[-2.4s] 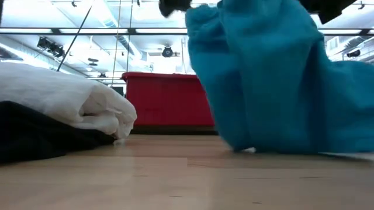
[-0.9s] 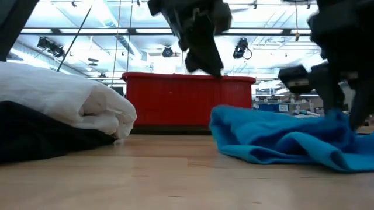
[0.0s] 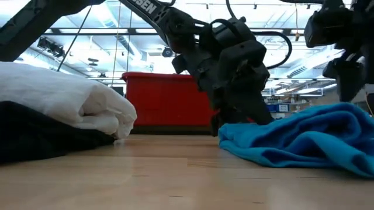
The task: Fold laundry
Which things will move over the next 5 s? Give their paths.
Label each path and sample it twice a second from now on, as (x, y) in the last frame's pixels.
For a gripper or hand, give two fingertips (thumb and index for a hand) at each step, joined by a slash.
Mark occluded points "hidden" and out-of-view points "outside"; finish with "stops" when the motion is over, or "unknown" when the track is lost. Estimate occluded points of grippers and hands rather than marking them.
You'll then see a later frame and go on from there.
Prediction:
teal pants: (301, 140) (242, 107) (184, 74) (128, 55) (78, 58) (58, 62) (56, 65) stops
robot's left gripper: (261, 148)/(272, 132) (256, 135)/(257, 134) (183, 37)/(183, 37) (112, 26)/(112, 26) (17, 52)/(14, 51) (6, 13)/outside (86, 32)/(89, 27) (69, 52)/(75, 40) (137, 39)/(144, 34) (158, 54)/(164, 51) (146, 89)/(149, 86)
robot's right gripper: (368, 84)/(346, 103) (338, 108)/(331, 114) (292, 102)/(292, 107) (267, 100)/(270, 104) (269, 100)/(272, 104) (261, 92)/(263, 100) (259, 90)/(262, 98) (263, 89)/(265, 98) (219, 36)/(221, 45) (199, 49)/(204, 53) (203, 87)/(208, 90)

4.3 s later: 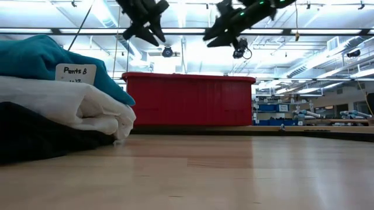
red plastic bin: (189, 100) (189, 99) (190, 99) (191, 98) (194, 97) (198, 96) (199, 103) stops
navy drawstring pants: hidden hidden hidden hidden hidden hidden hidden hidden hidden (193, 71) (211, 52)
hand on the left: outside outside outside outside outside outside outside (47, 5)/(71, 37) (26, 10)/(49, 37) outside outside
robot's left gripper: (158, 47)/(164, 43) (154, 82)/(159, 79) (146, 81)/(151, 79) (148, 85)/(152, 82) (156, 56)/(159, 54) (160, 86)/(164, 81) (167, 84)/(170, 82) (177, 107)/(177, 109) (173, 122)/(173, 124) (182, 54)/(182, 54) outside
robot's right gripper: (204, 40)/(208, 46) (202, 68)/(208, 71) (203, 108)/(208, 111) (188, 93)/(192, 96) (187, 98)/(191, 100) (194, 86)/(198, 90) (196, 83)/(200, 86) (198, 86)/(203, 89) (201, 88)/(205, 91) (202, 53)/(205, 58) outside

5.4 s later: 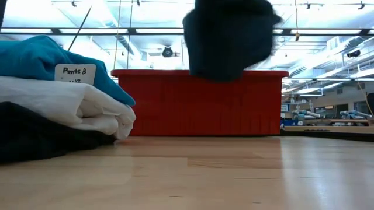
navy drawstring pants: (230, 32) (208, 65) (196, 85) (196, 85) (203, 96) (244, 118) (286, 128) (288, 128) (304, 105) (255, 77) (264, 102)
robot's left gripper: outside (207, 19)/(207, 18) (206, 16)/(207, 16) (214, 11)/(214, 11) (208, 25)/(209, 24) (201, 48)/(210, 42) (258, 105)/(269, 98) (253, 147)/(261, 147) (245, 64)/(246, 64) (226, 22)/(226, 22) (229, 87)/(231, 86)
robot's right gripper: outside (276, 8)/(279, 21) (284, 30)/(282, 51) (258, 94)/(257, 116) (244, 91)/(244, 95) (329, 109)/(328, 110) outside outside (338, 77)/(338, 77) (310, 34)/(310, 34) outside

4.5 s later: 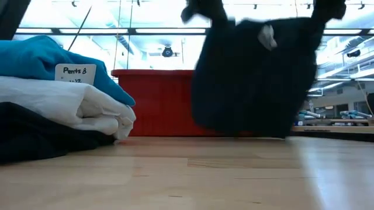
navy drawstring pants: (255, 77) (264, 102) (272, 126) (278, 141) (286, 142) (298, 142) (299, 142) (299, 142) (291, 142) (261, 124) (258, 122)
robot's left gripper: (226, 22)/(226, 22) (229, 87)/(231, 86) (197, 73)/(203, 66) (160, 95)/(169, 93) (166, 129)/(175, 127) (188, 122)/(193, 120) (221, 110)/(227, 106) (219, 130)/(224, 127) (211, 147)/(211, 147) (189, 77)/(189, 77) (201, 78)/(201, 78)
robot's right gripper: (310, 34)/(310, 34) outside outside/(364, 85) (245, 109)/(241, 114) (229, 143)/(225, 141) (279, 125)/(276, 125) (277, 128)/(271, 130) (270, 142)/(265, 140) (274, 142)/(273, 142) (255, 81)/(255, 81) (298, 84)/(298, 84)

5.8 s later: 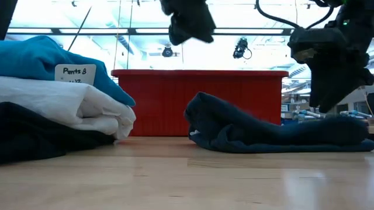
navy drawstring pants: (266, 128) (266, 130) (257, 129) (252, 129) (252, 130) (252, 130) (252, 129) (249, 128) stops
robot's left gripper: (211, 44)/(212, 32) (228, 88)/(234, 79) (212, 146)/(226, 140) (226, 108)/(239, 94) (245, 107)/(253, 98) (245, 108)/(251, 101) (242, 110)/(248, 104) (223, 121)/(231, 115) (203, 128)/(213, 125) (204, 127)/(214, 123) (210, 144)/(220, 138)
robot's right gripper: (314, 107)/(324, 112) (320, 111)/(336, 116) (318, 135)/(330, 135) (331, 103)/(343, 107) (295, 107)/(298, 110) (302, 142)/(300, 141) (287, 137)/(287, 137) (265, 117)/(265, 117) (245, 115)/(246, 115) (268, 107)/(285, 118) (291, 125)/(317, 137)

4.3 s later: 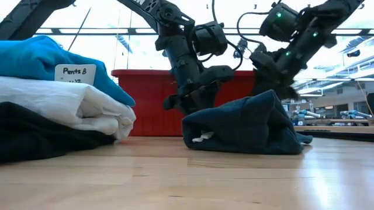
navy drawstring pants: (245, 126) (247, 126) (247, 127) (254, 122) (265, 119) (278, 117) (281, 122) (280, 120) (280, 120) (279, 113) (275, 94)
robot's left gripper: (201, 129)/(212, 125) (204, 138)/(214, 132) (213, 150)/(220, 146) (218, 133)/(219, 133) (227, 34)/(227, 34) (216, 103)/(216, 103) (220, 95)/(222, 92) (232, 50)/(237, 33) (238, 72)/(241, 59) (243, 86)/(247, 75) (241, 120)/(245, 113)
robot's right gripper: (247, 103)/(255, 110) (286, 113)/(309, 127) (267, 134)/(289, 147) (272, 131)/(272, 132) (258, 38)/(258, 38) (298, 85)/(299, 86) (306, 97)/(307, 98) (303, 95)/(304, 97) (308, 85)/(315, 99) (312, 75)/(301, 93) (304, 129)/(294, 134)

